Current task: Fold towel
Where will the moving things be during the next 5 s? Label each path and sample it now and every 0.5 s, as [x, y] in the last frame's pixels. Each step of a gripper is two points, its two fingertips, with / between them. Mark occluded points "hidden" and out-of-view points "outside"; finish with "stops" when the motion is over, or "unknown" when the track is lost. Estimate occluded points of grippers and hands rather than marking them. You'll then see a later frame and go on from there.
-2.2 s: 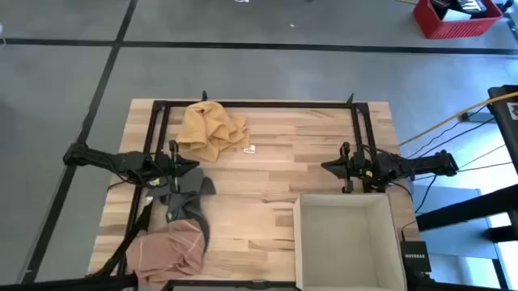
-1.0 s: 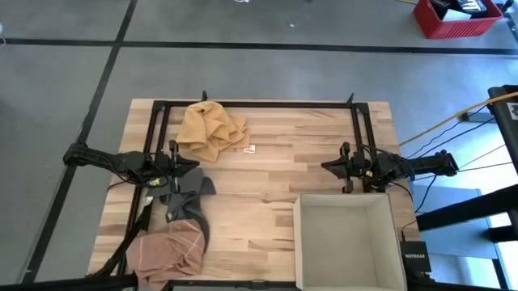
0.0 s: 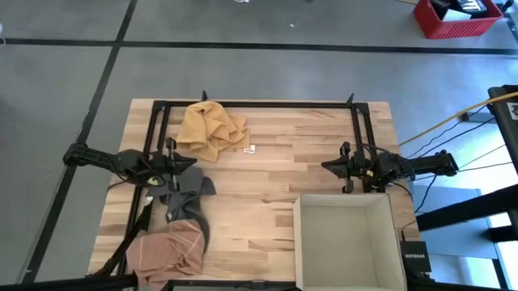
beige fabric storage box: [348, 245] [348, 245] [348, 245] [348, 245] [348, 245] [341, 237] [323, 217] [318, 177] [322, 145] [316, 130] [314, 129]
robot's left gripper: [197, 161]/[197, 162] [191, 153]/[192, 154] [194, 153]/[194, 154] [197, 156]/[197, 156] [196, 155]/[197, 156] [197, 151]/[197, 152] stops
robot's right gripper: [321, 165]/[321, 165] [340, 150]/[340, 150] [326, 157]/[326, 157] [326, 185]/[326, 184] [335, 198]/[336, 188] [330, 195]/[330, 189] [310, 175]/[310, 174] [307, 131]/[307, 131] [306, 106]/[306, 106] [308, 91]/[309, 85] [295, 110]/[299, 98]

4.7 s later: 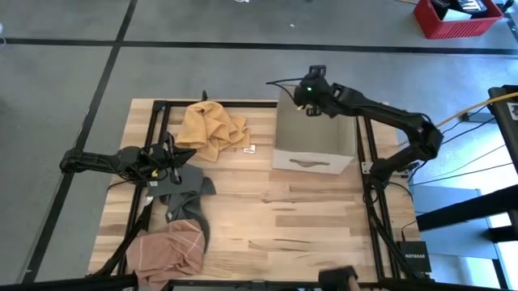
dark gray towel: [185, 198] [185, 198] [185, 198] [185, 198] [185, 198] [185, 198] [185, 198] [188, 198] [197, 196] [206, 195] [210, 194]
robot's left gripper: [197, 151]/[197, 152] [200, 150]/[200, 150] [216, 170]/[216, 171] [203, 185]/[203, 186] [190, 189]/[190, 191] [182, 187]/[184, 194] [176, 182]/[178, 187] [193, 185]/[193, 185] [214, 164]/[214, 164] [217, 144]/[217, 144] [217, 144]/[217, 145]
robot's right gripper: [309, 88]/[310, 78] [284, 144]/[285, 132] [275, 195]/[274, 182] [277, 206]/[276, 193] [275, 205]/[274, 192] [275, 205]/[274, 193] [275, 204]/[274, 192] [272, 205]/[271, 193] [264, 204]/[263, 190] [258, 205]/[257, 192] [243, 195]/[245, 184]

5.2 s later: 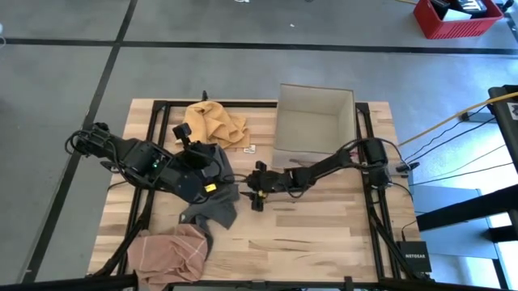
dark gray towel: [210, 194] [210, 194] [211, 193] [233, 183] [243, 185] [254, 188] [264, 191] [269, 195] [269, 195] [273, 197] [277, 199]
robot's left gripper: [217, 144]/[217, 145] [217, 144]/[217, 145] [217, 143]/[217, 143] [211, 127]/[212, 128] [199, 106]/[199, 107] [207, 144]/[207, 144] [209, 183]/[209, 183] [237, 198]/[237, 198] [244, 196]/[244, 197] [244, 197]/[244, 197] [241, 200]/[241, 201]
robot's right gripper: [240, 193]/[242, 182] [235, 191]/[235, 185] [236, 186]/[236, 185] [266, 175]/[266, 175] [304, 138]/[304, 138] [314, 145]/[314, 145] [319, 182]/[319, 182] [328, 209]/[329, 203] [263, 211]/[264, 199] [248, 203]/[250, 192] [263, 205]/[263, 204]

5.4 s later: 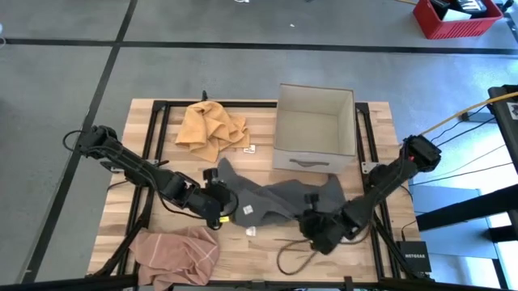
dark gray towel: [280, 200] [285, 203] [288, 205] [288, 205] [288, 205] [288, 205] [287, 203] [292, 207] stops
robot's left gripper: [229, 193]/[230, 201] [242, 193]/[242, 200] [252, 200]/[251, 208] [258, 186]/[259, 194] [258, 186]/[259, 193] [257, 187]/[259, 194] [242, 187]/[243, 195] [240, 186]/[241, 194] [249, 172]/[249, 179] [239, 159]/[242, 164] [242, 167]/[244, 172]
robot's right gripper: [296, 218]/[296, 217] [307, 221]/[307, 218] [285, 231]/[284, 220] [276, 229]/[273, 221] [268, 230]/[265, 223] [267, 220]/[267, 220] [288, 203]/[288, 203] [307, 242]/[307, 242] [296, 242]/[296, 242] [294, 237]/[294, 237] [294, 237]/[294, 237]

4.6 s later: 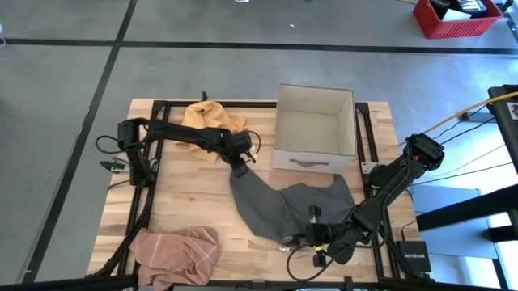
dark gray towel: [292, 209] [292, 209] [293, 209] [288, 205] [267, 183] [265, 156] [273, 142] [268, 133] [262, 124] [262, 128] [273, 163]
robot's left gripper: [238, 161]/[241, 166] [242, 168]/[244, 172] [245, 175]/[245, 175] [231, 174]/[231, 174] [202, 144]/[202, 144] [176, 110]/[176, 110] [162, 85]/[162, 85] [165, 89]/[165, 89] [145, 74]/[145, 74] [142, 75]/[142, 75] [174, 146]/[174, 146]
robot's right gripper: [294, 237]/[294, 237] [294, 237]/[294, 237] [292, 235]/[292, 235] [294, 217]/[294, 216] [321, 170]/[321, 170] [353, 118]/[353, 118] [366, 102]/[366, 101] [364, 96]/[364, 96] [365, 95]/[365, 95] [374, 84]/[374, 83] [357, 144]/[357, 144]

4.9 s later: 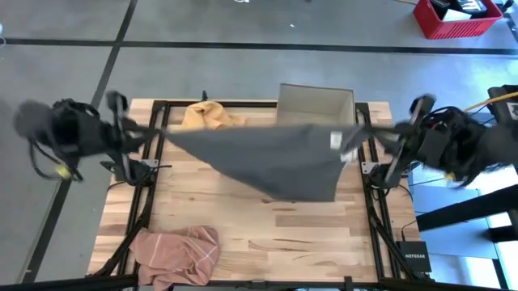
dark gray towel: [274, 158] [269, 191] [270, 202] stops
robot's left gripper: [168, 135]/[168, 135] [194, 179]/[194, 179] [205, 195]/[205, 195] [210, 194]/[210, 194] stops
robot's right gripper: [360, 131]/[360, 131] [328, 191]/[328, 191] [309, 207]/[309, 207] [301, 206]/[301, 206] [293, 204]/[293, 203] [291, 210]/[292, 199] [286, 200]/[288, 191] [302, 222]/[303, 213] [307, 230]/[305, 221] [312, 230]/[310, 222] [305, 225]/[304, 219]

